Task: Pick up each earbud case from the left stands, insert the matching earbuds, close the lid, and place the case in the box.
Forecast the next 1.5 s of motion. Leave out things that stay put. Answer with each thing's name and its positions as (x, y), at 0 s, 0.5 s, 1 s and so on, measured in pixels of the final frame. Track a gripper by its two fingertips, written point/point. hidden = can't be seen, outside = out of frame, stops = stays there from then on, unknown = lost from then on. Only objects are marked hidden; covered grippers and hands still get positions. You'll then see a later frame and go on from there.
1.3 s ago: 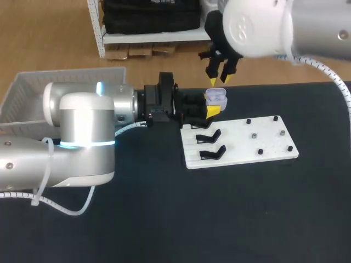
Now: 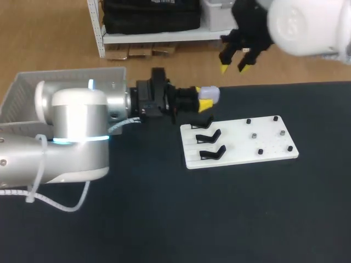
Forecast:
lavender earbud case: (209, 96) (146, 80) (100, 85) (89, 89)
robot's left gripper: (209, 95)/(210, 101) (146, 79)/(148, 85) (101, 86)/(103, 91) (90, 90)/(92, 94)
robot's right gripper: (225, 71)/(240, 72) (228, 74)/(257, 76) stops

